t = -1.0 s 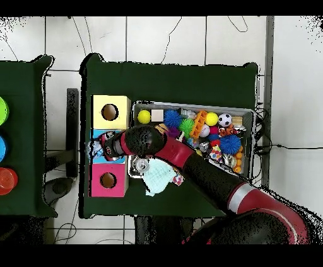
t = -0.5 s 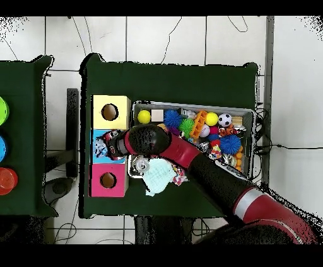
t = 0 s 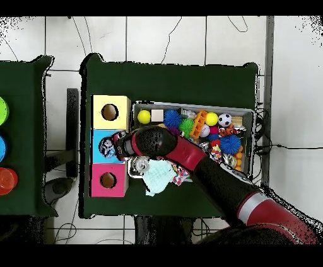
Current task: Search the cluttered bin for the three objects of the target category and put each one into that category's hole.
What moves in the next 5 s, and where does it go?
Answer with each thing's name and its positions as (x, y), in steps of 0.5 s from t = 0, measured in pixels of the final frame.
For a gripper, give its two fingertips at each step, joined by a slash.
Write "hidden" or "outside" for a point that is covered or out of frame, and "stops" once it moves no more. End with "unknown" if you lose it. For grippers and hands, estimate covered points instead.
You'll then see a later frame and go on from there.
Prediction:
gripper: (108, 143)/(112, 153) (112, 145)/(115, 155) (112, 145)/(115, 155) (111, 145)/(115, 155) (112, 145)/(117, 154) (117, 139)/(121, 149) (118, 136)/(122, 146) (124, 126)/(128, 133) (135, 128)/(135, 128) (141, 124)/(141, 124) (153, 108)/(153, 108)

